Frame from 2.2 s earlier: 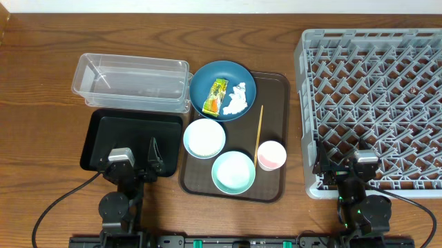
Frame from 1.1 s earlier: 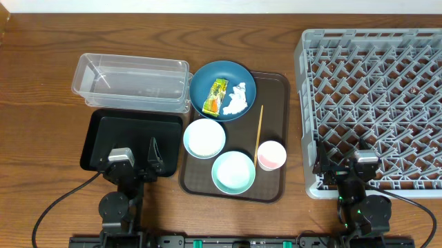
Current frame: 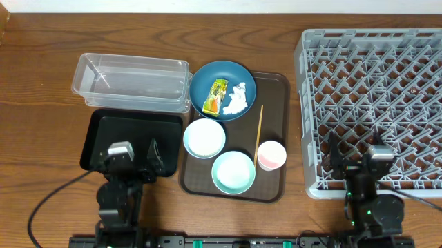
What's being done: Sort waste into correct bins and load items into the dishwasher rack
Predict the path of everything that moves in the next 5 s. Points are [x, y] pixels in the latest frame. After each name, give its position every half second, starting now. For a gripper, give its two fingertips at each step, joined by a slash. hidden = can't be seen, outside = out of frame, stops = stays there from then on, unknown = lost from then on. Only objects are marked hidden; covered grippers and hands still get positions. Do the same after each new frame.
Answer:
crumpled white napkin: [236, 101] [236, 101] [236, 101] [236, 101] [236, 101] [236, 101] [236, 99] [237, 96] hidden [172, 94] hidden
robot's left gripper: [119, 145]/[154, 141] [119, 133]/[155, 128] [129, 111]/[164, 108] [185, 63]/[218, 69] [231, 82]/[253, 90] [231, 92]/[248, 98] [235, 99]/[239, 100] [235, 92]/[235, 92] [167, 61]/[174, 61] [179, 65]/[193, 66] [211, 89]/[227, 93]
robot's right gripper: [332, 131]/[373, 132] [325, 110]/[366, 108] [318, 107]/[357, 104] stops

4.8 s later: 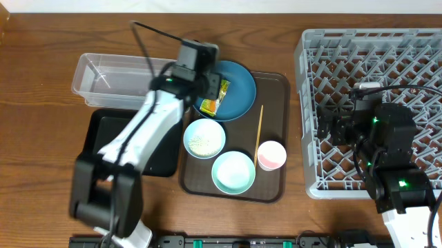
yellow-green snack wrapper: [215, 97] [217, 99] [217, 99] [216, 99] hidden hidden hidden [149, 85] stops
robot's left gripper: [205, 79]/[221, 83] [211, 97]/[226, 101] [218, 101]/[220, 101] [214, 84]/[215, 85] [157, 68]/[160, 68] [145, 75]/[162, 74] [162, 91]/[180, 91] [199, 113]/[217, 117] [218, 131]/[235, 133] [224, 140]/[231, 141] [223, 133]/[223, 133]

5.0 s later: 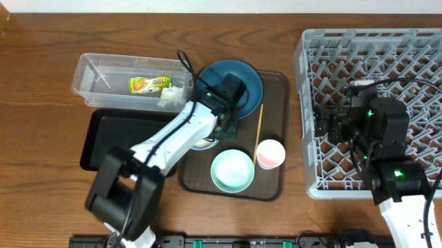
light blue bowl: [201, 131] [179, 117] [146, 121] [142, 123] [141, 123] [140, 123] [139, 123] [139, 119] [140, 118] [148, 120] [177, 125]
white rice: [200, 136] [178, 122] [142, 130] [133, 149] [134, 149] stops
robot's left gripper: [223, 133]/[223, 133] [201, 110]/[202, 110] [157, 111]/[158, 111] [140, 114]/[140, 114] [140, 112]/[140, 112] [140, 112]/[139, 112] [139, 114]/[139, 114] [139, 113]/[139, 113] [139, 111]/[139, 111] [145, 112]/[145, 112] [186, 122]/[186, 122]

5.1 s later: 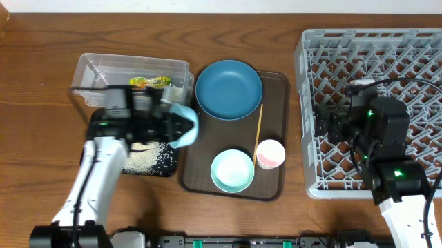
light blue bowl: [181, 125] [201, 133] [203, 137] stops
pink cup: [271, 154] [271, 154] [271, 154] [269, 155] [265, 157] [253, 133] [238, 96] [240, 97] [246, 103] [252, 108] [255, 108]
robot's left gripper: [194, 125]/[195, 125] [218, 135]/[220, 136] [215, 127]/[227, 131] [243, 127]/[257, 136] [256, 147]/[264, 153] [247, 126]/[248, 127] [223, 87]/[224, 87] [238, 103]/[238, 103] [248, 110]/[248, 110] stops
robot's right gripper: [315, 106]/[353, 104] [315, 106]/[353, 104] [315, 106]/[353, 104] [315, 106]/[353, 104] [315, 106]/[353, 104] [317, 106]/[355, 104] [288, 100]/[319, 89] [266, 120]/[276, 90] [259, 126]/[265, 93] [255, 125]/[257, 103] [255, 121]/[258, 102]

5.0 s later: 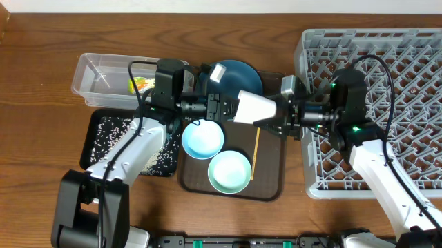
pink cup: [255, 108] [293, 94] [329, 80] hidden [432, 147] [429, 145] [429, 141] stops
robot's left gripper: [245, 108]/[248, 108] [204, 112]/[218, 110] [181, 112]/[199, 110] stops
robot's right gripper: [255, 120]/[259, 102] [279, 107]/[294, 99] [362, 86]/[383, 91] [441, 128]/outside [428, 137]/outside [425, 119]/outside [436, 110]/outside [425, 124]/[425, 124] [439, 138]/[439, 138] outside outside

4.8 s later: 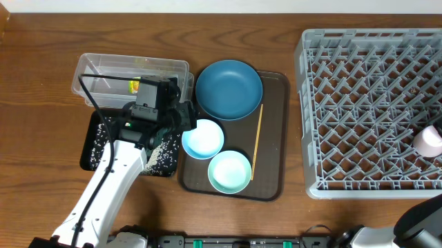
robot's left gripper: [181, 112]/[198, 111] [180, 113]/[198, 111] [180, 113]/[198, 111] [179, 113]/[199, 111] [178, 113]/[198, 111] [161, 123]/[183, 120] [158, 123]/[180, 119] [143, 126]/[164, 120] [105, 140]/[129, 125] stops
robot's right gripper: outside outside outside [436, 125]/[438, 127] [381, 90]/[391, 95] [299, 95]/[315, 94] [258, 133]/[272, 126] [244, 160]/[257, 150] [247, 161]/[256, 155] [243, 164]/[252, 157] [245, 162]/[247, 160]

